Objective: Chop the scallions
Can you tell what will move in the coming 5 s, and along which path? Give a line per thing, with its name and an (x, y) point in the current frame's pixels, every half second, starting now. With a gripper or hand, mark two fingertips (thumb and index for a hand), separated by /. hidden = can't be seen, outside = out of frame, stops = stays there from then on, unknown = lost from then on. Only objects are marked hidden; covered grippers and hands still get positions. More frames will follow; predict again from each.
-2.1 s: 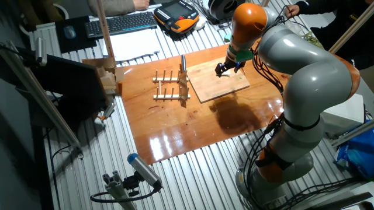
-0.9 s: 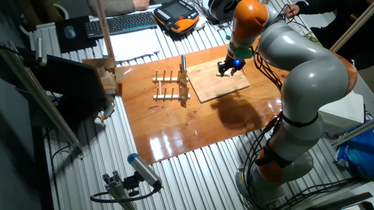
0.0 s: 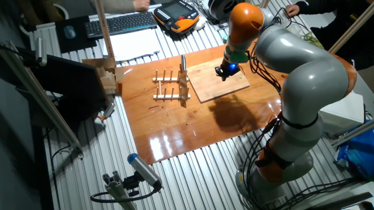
human hand on the left: (146, 2)/(148, 6) (137, 4)/(137, 9) (125, 6)/(123, 12) stops
gripper: (223, 79)/(223, 79) (223, 80)/(223, 80) (222, 80)/(222, 80) (222, 80)/(222, 80) (222, 80)/(222, 80) (222, 80)/(222, 80) (218, 78)/(218, 78) (206, 77)/(206, 77) (198, 80)/(198, 80) stops

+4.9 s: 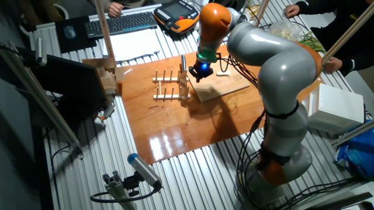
gripper: (197, 81)/(197, 81) (197, 81)/(197, 81) (194, 79)/(196, 79) (189, 76)/(191, 76) (186, 75)/(189, 76) (183, 76)/(188, 77) (183, 79)/(187, 80) (182, 80)/(187, 81) (183, 80)/(185, 80) (182, 80)/(184, 80) (182, 77)/(182, 77)

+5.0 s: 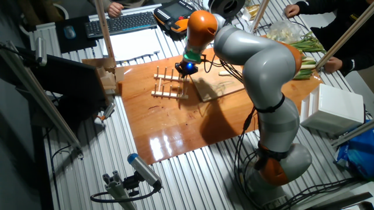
steel cleaver: (182, 80) (184, 77) (188, 75) (190, 74) (190, 74) (190, 75) (191, 75) (192, 73) (196, 69) (201, 66) (208, 66)
gripper: (182, 77)/(182, 77) (184, 76)/(185, 76) (189, 74)/(189, 74) (192, 73)/(192, 73) (190, 73)/(191, 73) (190, 74)/(190, 74) (190, 73)/(190, 74) (191, 73)/(191, 73) (194, 70)/(194, 70) (200, 66)/(200, 66) (206, 64)/(206, 64)

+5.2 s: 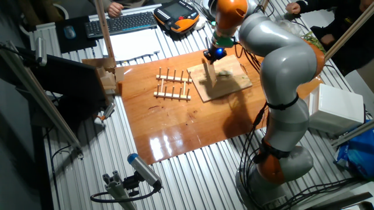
steel cleaver: (211, 68) (213, 69) (213, 69) (215, 69) (220, 69) (223, 68) (216, 64) (211, 63) stops
human hand on the left: (123, 6)/(120, 10) (126, 4)/(124, 8) (130, 1)/(129, 5) outside outside outside outside outside (141, 2)/(140, 7) stops
human hand on the right: (288, 6)/(286, 10) (279, 12)/(279, 16) (276, 15)/(275, 19) stops
gripper: (209, 64)/(210, 64) (215, 65)/(215, 65) (213, 65)/(213, 65) (214, 64)/(214, 64) (219, 65)/(219, 65) (224, 67)/(224, 67) (216, 62)/(216, 62) (211, 62)/(211, 62) stops

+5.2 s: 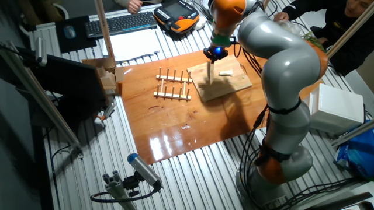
steel cleaver: (212, 65) (212, 65) (217, 64) (224, 64) (226, 66) (226, 69) (225, 71) stops
gripper: (212, 62)/(212, 62) (212, 62)/(212, 62) (216, 61)/(217, 61) (223, 59)/(224, 59) (225, 61)/(225, 61) (225, 64)/(225, 64) (224, 67)/(224, 67) (224, 69)/(224, 69) stops

